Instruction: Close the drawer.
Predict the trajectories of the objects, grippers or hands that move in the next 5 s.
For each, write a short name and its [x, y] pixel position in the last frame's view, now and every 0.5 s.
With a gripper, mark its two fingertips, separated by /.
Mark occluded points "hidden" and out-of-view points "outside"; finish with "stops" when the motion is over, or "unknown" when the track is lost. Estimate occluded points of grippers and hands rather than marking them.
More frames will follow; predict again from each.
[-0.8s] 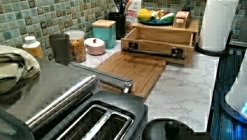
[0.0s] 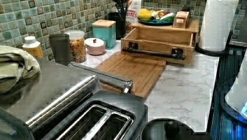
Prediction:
wooden drawer with black handle: [159, 45] [159, 45] [159, 45] [159, 45] [159, 45] [159, 45] [160, 42] [162, 39] [163, 36] [164, 34] [164, 34]
robot gripper: [123, 20]/[122, 19] [124, 28]/[122, 27] [122, 38]/[120, 37] [136, 56]/[134, 55] [150, 61]/[148, 61] [153, 59]/[151, 59] [156, 56]/[154, 56] [157, 53]/[155, 53] [160, 48]/[158, 48] [162, 44]/[160, 44] [162, 44]/[160, 44]

